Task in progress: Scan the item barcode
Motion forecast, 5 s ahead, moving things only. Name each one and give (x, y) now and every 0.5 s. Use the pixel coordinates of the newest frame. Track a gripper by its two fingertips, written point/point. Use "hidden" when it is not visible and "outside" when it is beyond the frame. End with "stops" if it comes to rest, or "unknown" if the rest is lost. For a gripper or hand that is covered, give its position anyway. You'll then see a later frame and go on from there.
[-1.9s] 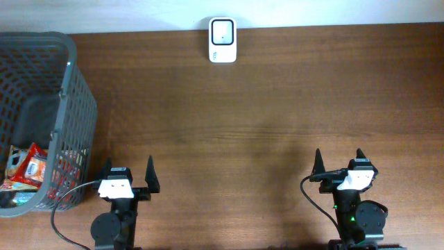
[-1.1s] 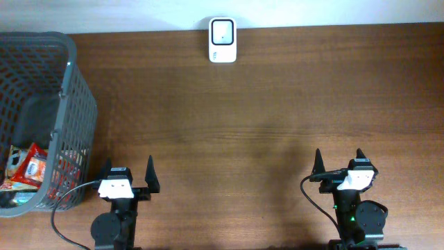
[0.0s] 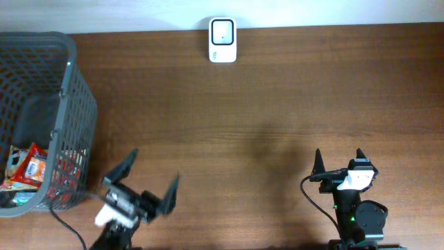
small orange tissue pack: (37, 169) (37, 169) hidden hidden (37, 169) hidden hidden hidden (14, 97) (192, 87) (242, 123)
robot's left gripper: (138, 151)/(177, 174) (114, 146)/(165, 177) (93, 93)/(146, 112) outside/(22, 45) outside (12, 169)/(28, 143) (36, 176)/(45, 161) (49, 179)/(50, 178) (6, 93)/(7, 90) (192, 81)/(194, 81) (240, 122)/(249, 124)

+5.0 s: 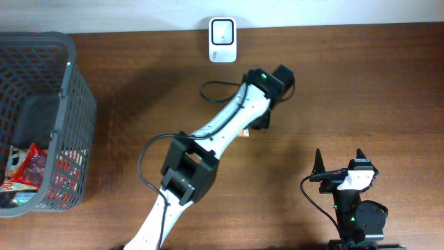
red Hacks candy bag: (31, 167) (31, 167) (31, 167) (31, 167) (34, 153) (49, 79) (165, 42) (219, 115) stops
robot's left gripper: (240, 122)/(249, 124) (200, 63)/(238, 62) outside/(14, 36) (17, 166)/(41, 135) (49, 176)/(49, 176) (21, 108)/(21, 108) (172, 46)/(172, 46) (221, 104)/(221, 104) (195, 79)/(226, 80) outside (38, 155)/(56, 132)

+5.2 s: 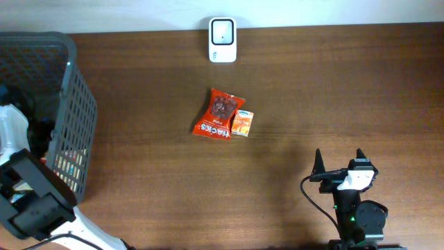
pale yellow snack bag: (29, 170) (30, 168) (39, 104) (152, 81) (246, 98) (268, 107) (273, 112) stops
robot's left gripper: (49, 169)/(65, 147) (49, 173)/(49, 173) outside (183, 61)/(183, 61) (258, 96)/(258, 96) (261, 101)/(286, 105) (142, 47)/(182, 39) outside (22, 200)/(39, 170) (33, 211)/(41, 198) outside/(0, 170)

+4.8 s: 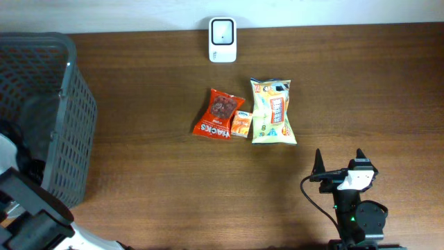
small teal tissue pack: hidden (32, 59) (134, 69) (213, 100) (245, 112) stops
robot's left gripper: (35, 200)/(35, 199) outside (204, 78)/(205, 78) (243, 101)/(261, 102) (197, 73)/(232, 69) (118, 72)/(162, 59) (130, 104)/(169, 98) (145, 114)/(187, 110) (110, 92)/(153, 78) (76, 103)/(115, 79) (78, 103)/(116, 79)
robot's right gripper: (319, 150)/(357, 150) (319, 150)/(357, 150) (319, 150)/(357, 150) (319, 150)/(357, 150) (319, 150)/(357, 150) (319, 150)/(357, 150) (319, 150)/(357, 150) (319, 150)/(357, 150) (319, 150)/(357, 150) (279, 184)/(309, 151) (295, 138)/(329, 114)

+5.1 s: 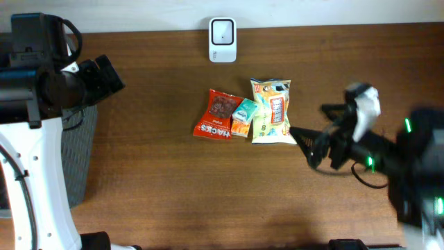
small teal tissue pack: (245, 111) (245, 111) (245, 111) (243, 110) (243, 110) (227, 98) (222, 85) (220, 56) (219, 28) (223, 25) hidden
robot's right gripper: (285, 126)/(312, 107) (252, 116)/(277, 121) (241, 107)/(267, 115) (247, 110)/(252, 112) (248, 111)/(248, 111) (234, 92)/(234, 92) (214, 99)/(214, 99) (241, 36)/(241, 36) (226, 37)/(226, 36) (237, 26)/(237, 26) (266, 18)/(266, 17)

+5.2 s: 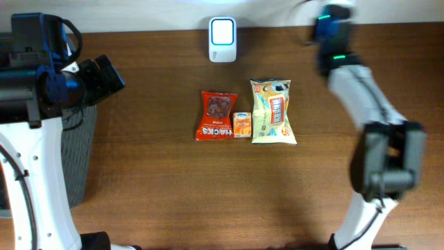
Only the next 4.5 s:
small orange tissue pack: (242, 125) (242, 125) (242, 125) (242, 125) (242, 125) (242, 125) (242, 118) (235, 91) (216, 91) (225, 43)
small teal tissue pack: hidden (437, 121) (439, 128) (441, 133) stops
robot's right gripper: (339, 17)/(339, 17) outside (443, 102)/outside (307, 73)/(327, 82) (242, 121)/(258, 124) (245, 125)/(252, 126) (245, 114)/(245, 114) (244, 88)/(244, 88) (215, 90)/(215, 91) (248, 32)/(248, 32)

